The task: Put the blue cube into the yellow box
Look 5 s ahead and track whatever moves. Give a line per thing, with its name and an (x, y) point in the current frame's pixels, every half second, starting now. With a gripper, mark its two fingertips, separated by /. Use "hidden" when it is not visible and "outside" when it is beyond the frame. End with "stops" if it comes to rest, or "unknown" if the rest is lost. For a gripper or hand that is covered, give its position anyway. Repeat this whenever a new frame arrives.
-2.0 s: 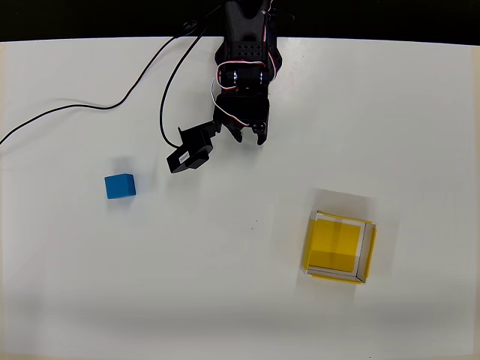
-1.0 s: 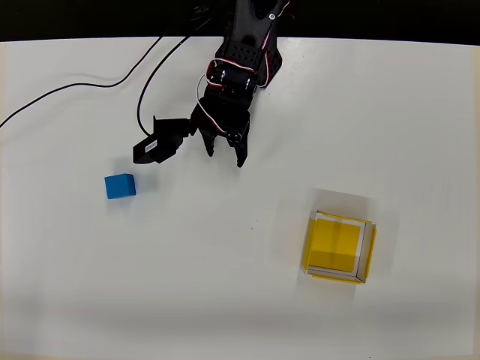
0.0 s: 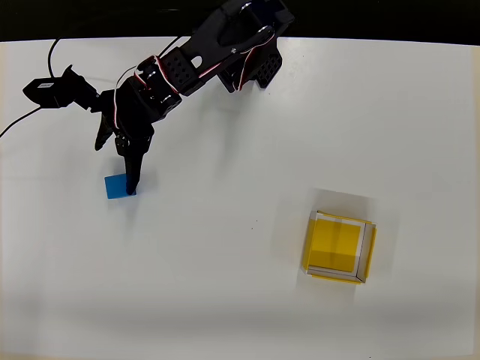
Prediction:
blue cube: (120, 186) (120, 186) (120, 186) (120, 186) (120, 186) (120, 186) (120, 186) (120, 186) (117, 188) (113, 190) (109, 192)
gripper: (99, 150)/(121, 195) (87, 156)/(108, 201) (85, 172)/(114, 213) (90, 185)/(126, 221) (101, 179)/(140, 209) (101, 179)/(137, 205) (102, 179)/(133, 200) (102, 181)/(130, 200) (102, 185)/(124, 201) (102, 185)/(120, 198) (100, 186)/(116, 197)

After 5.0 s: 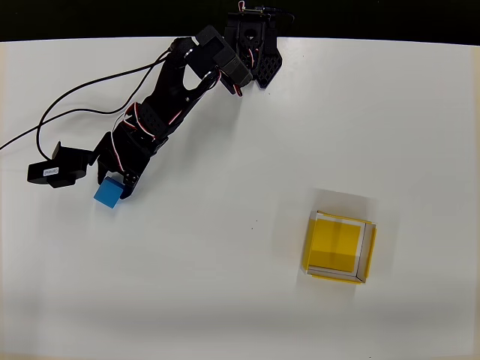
blue cube: (109, 192) (168, 216) (227, 241) (280, 260) (308, 258) (335, 256) (343, 248) (347, 239) (348, 236) stops
gripper: (100, 186)/(116, 197) (88, 196)/(104, 209) (145, 252)/(170, 262) (277, 270)/(303, 266) (333, 271)/(357, 265) (331, 256)/(352, 253) (321, 253)/(351, 249) (301, 265)/(323, 262) (244, 213)/(247, 213) (236, 171)/(236, 171) (236, 142)/(236, 142)

